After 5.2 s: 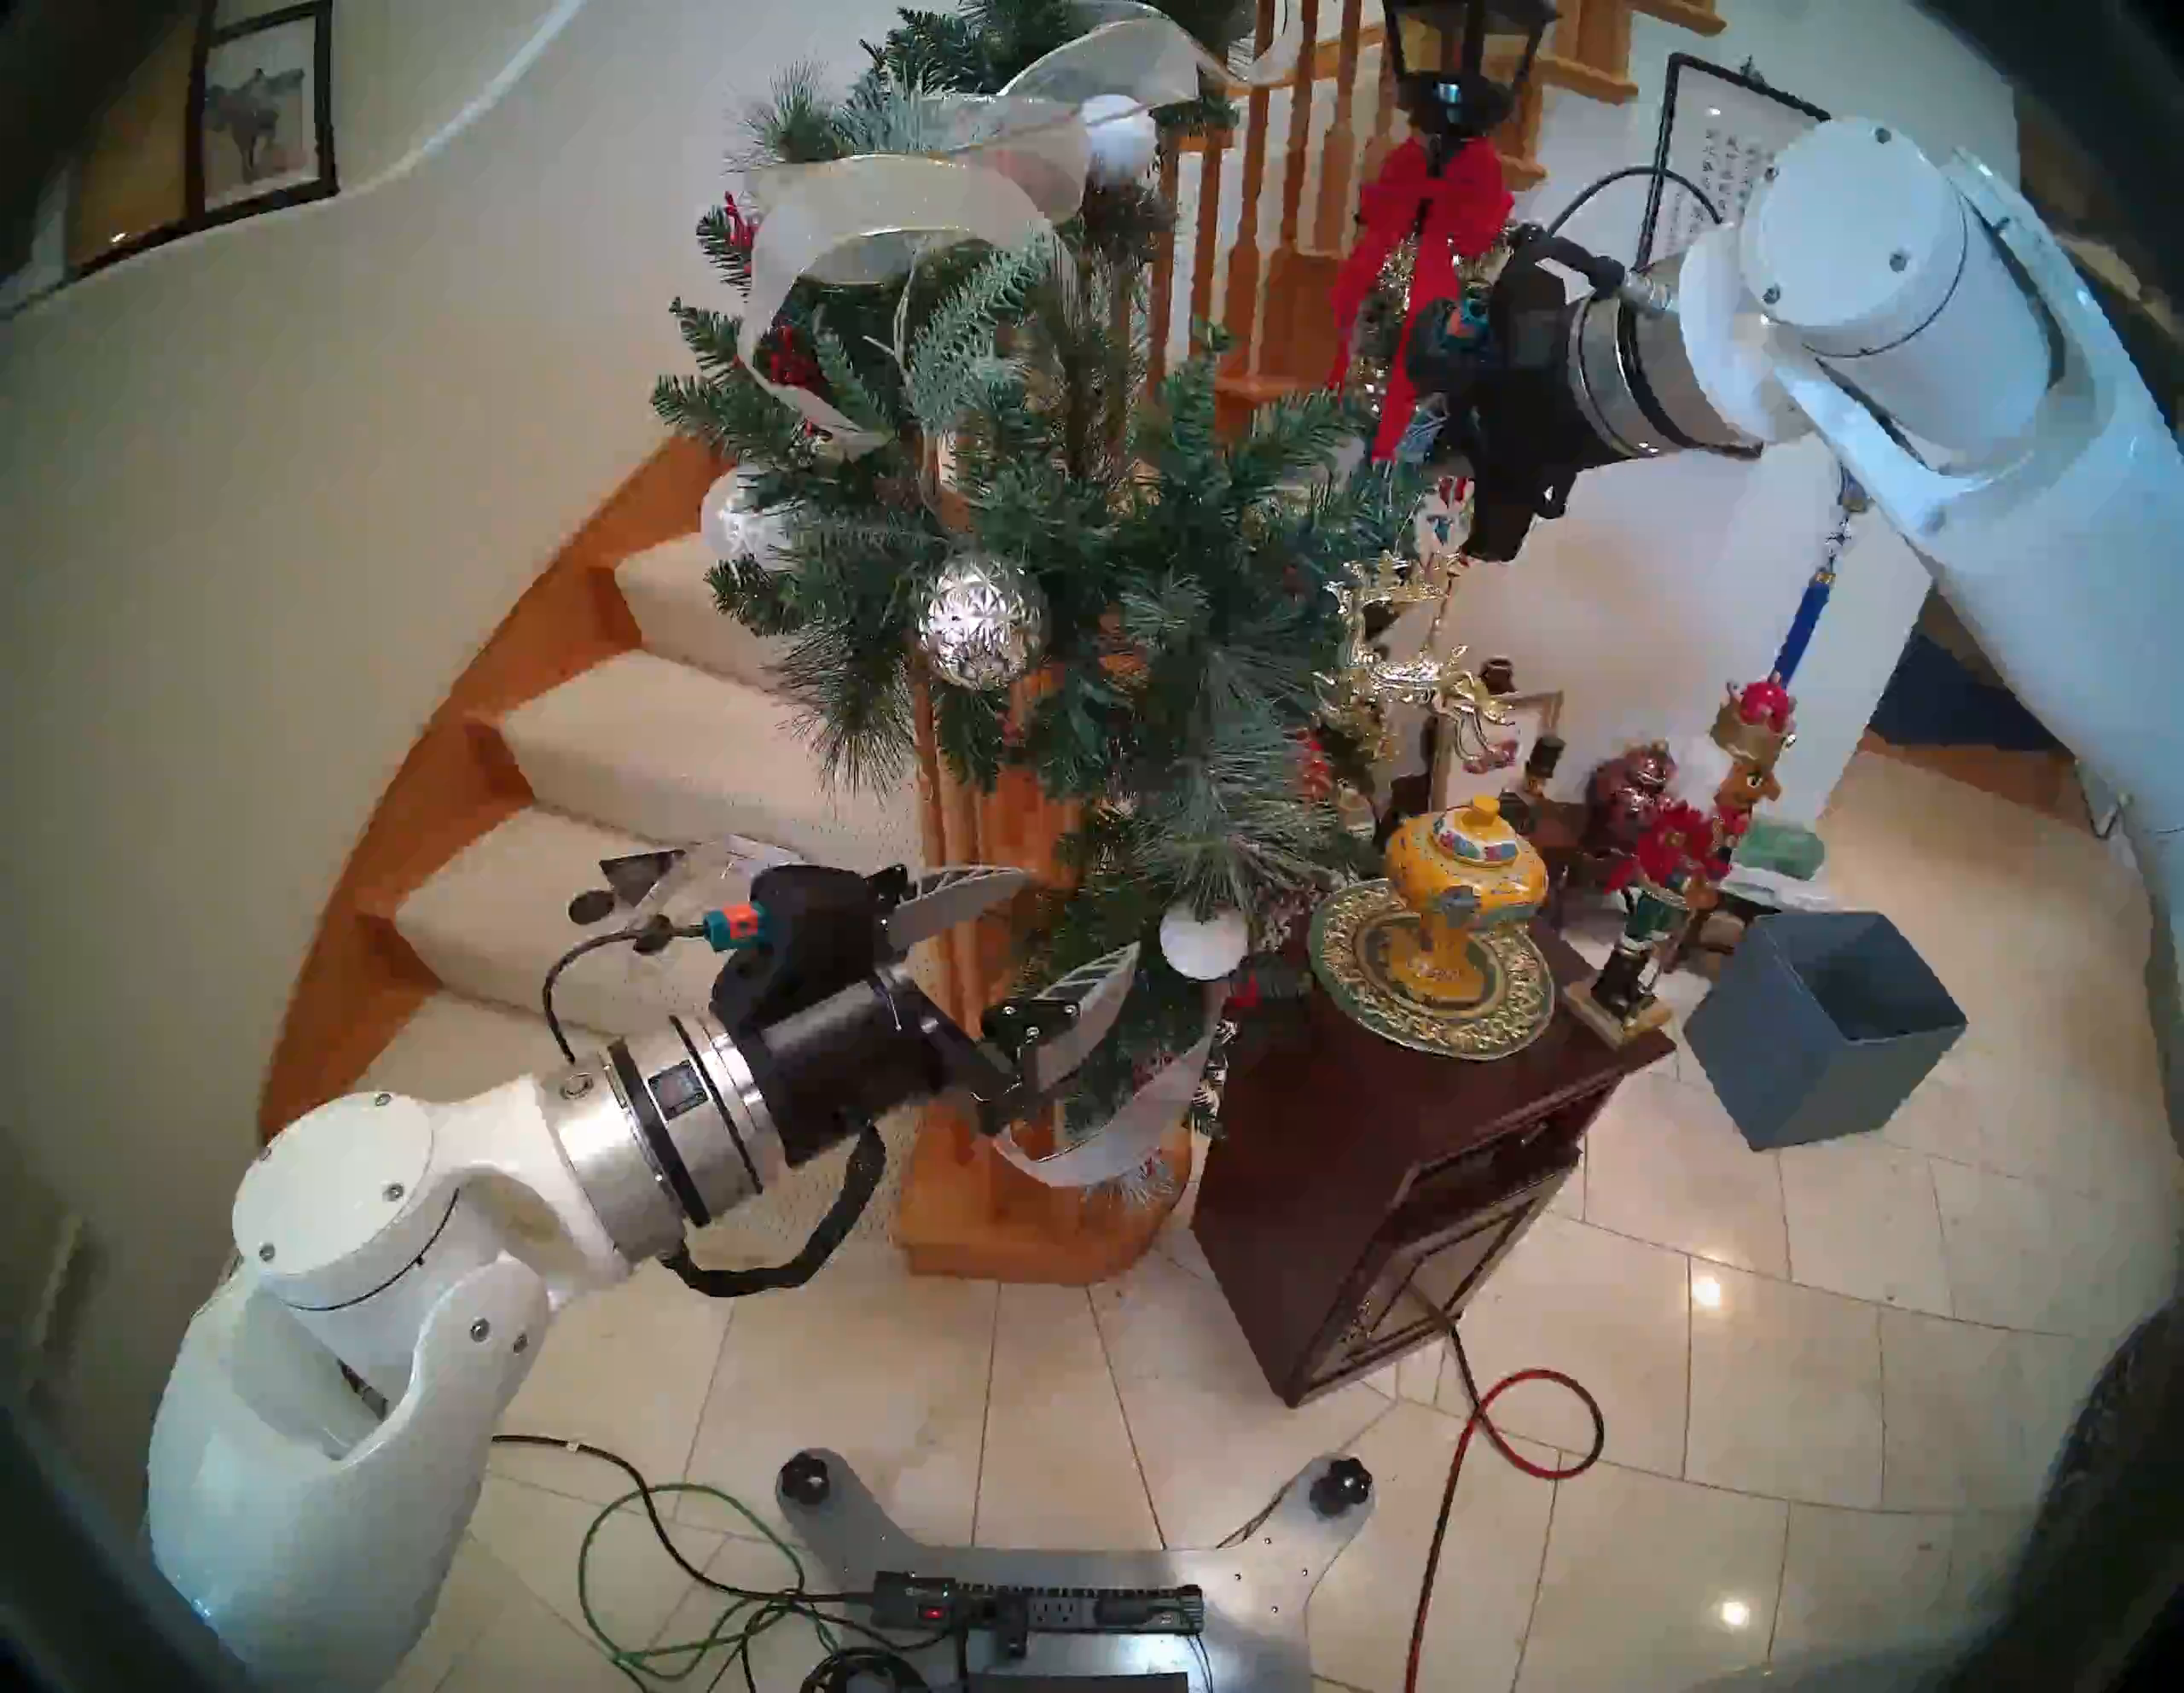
gold reindeer ornament: (1399, 672) (1406, 669) (1413, 669) (1398, 679) (1372, 694) (1336, 704) (1342, 726) (1344, 735) stops
robot's right gripper: (1450, 435)/(1449, 438) (1460, 429)/(1459, 433) (1472, 428)/(1471, 432) (1451, 455)/(1451, 459) (1391, 443)/(1391, 447) (1360, 463)/(1360, 467) (1396, 468)/(1396, 472) (1412, 476)/(1411, 481) (1415, 466)/(1414, 499) stops

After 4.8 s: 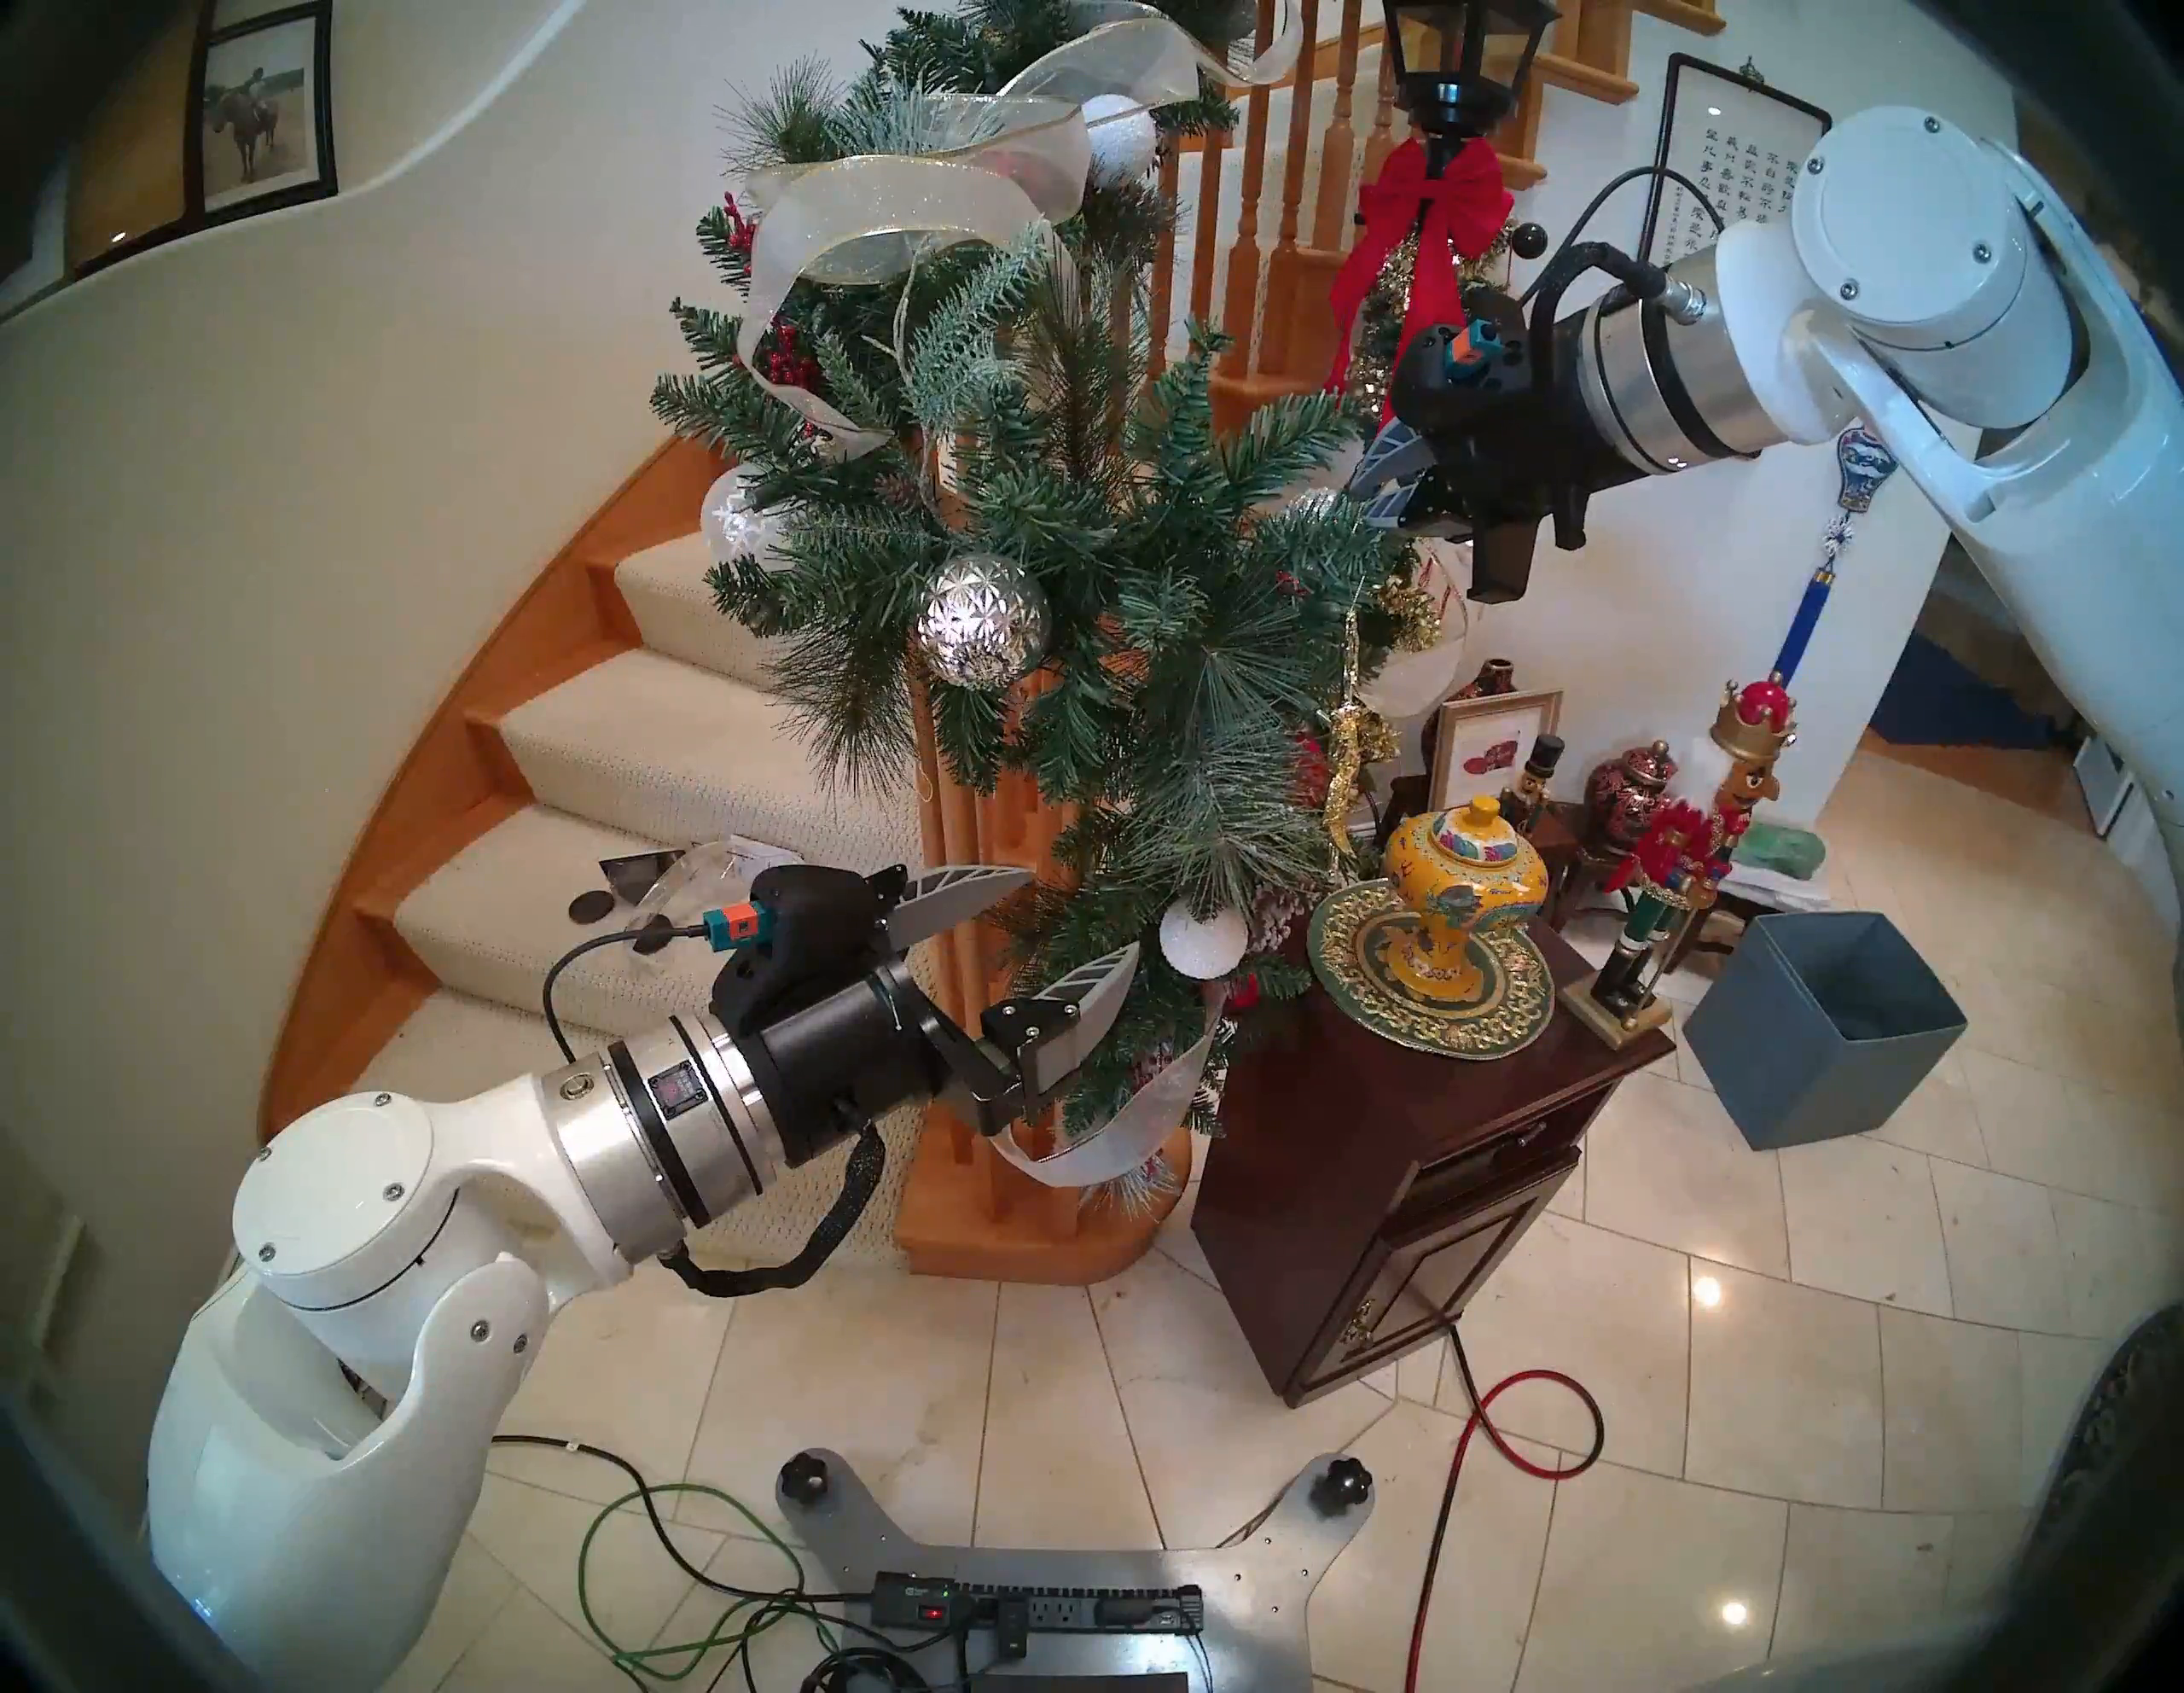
gold reindeer ornament: (1348, 744) (1347, 751) (1345, 759) (1344, 769) (1341, 788) (1338, 814) stops
robot's right gripper: (1414, 459)/(1413, 502) (1416, 452)/(1416, 505) (1421, 443)/(1423, 513) (1425, 441)/(1427, 512) (1429, 444)/(1431, 520) (1434, 444)/(1437, 527) (1442, 446)/(1444, 527) (1457, 466)/(1457, 543) (1509, 489)/(1507, 568) (1602, 498)/(1592, 575) (1641, 590)/(1626, 656)

